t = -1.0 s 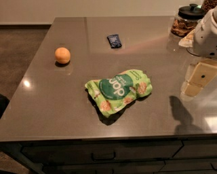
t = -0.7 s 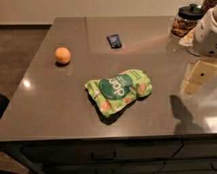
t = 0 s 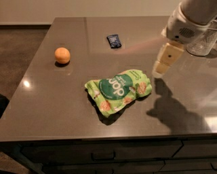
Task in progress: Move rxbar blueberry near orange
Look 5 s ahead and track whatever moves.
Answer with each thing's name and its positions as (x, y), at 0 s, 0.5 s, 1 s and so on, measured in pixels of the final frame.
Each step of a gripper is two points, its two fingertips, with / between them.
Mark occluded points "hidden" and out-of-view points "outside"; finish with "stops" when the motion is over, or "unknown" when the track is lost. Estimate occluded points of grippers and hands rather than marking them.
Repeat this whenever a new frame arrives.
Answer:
robot gripper: (156, 75)/(162, 33) (137, 67)/(151, 30) (130, 64)/(149, 29) (129, 62)/(149, 29) (125, 58)/(148, 29) (118, 53)/(145, 29) (112, 50)/(142, 30) (107, 48)/(141, 32) (103, 47)/(137, 34) (102, 46)/(133, 37) (100, 46)/(130, 38)

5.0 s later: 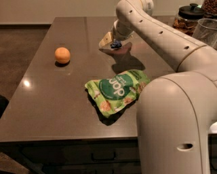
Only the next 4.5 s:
dark blue rxbar blueberry bar: (114, 41) (114, 42) (112, 42) (110, 43) (104, 47) (97, 50) (87, 53) (83, 54) (79, 55) (79, 55)
robot gripper: (100, 46)/(130, 38) (105, 46)/(121, 41) (107, 45)/(114, 41) (107, 45)/(112, 42) (103, 46)/(107, 43) (97, 49)/(100, 46) (87, 53)/(90, 50) (84, 54)/(86, 50) (80, 55)/(83, 51) (80, 55)/(82, 51)

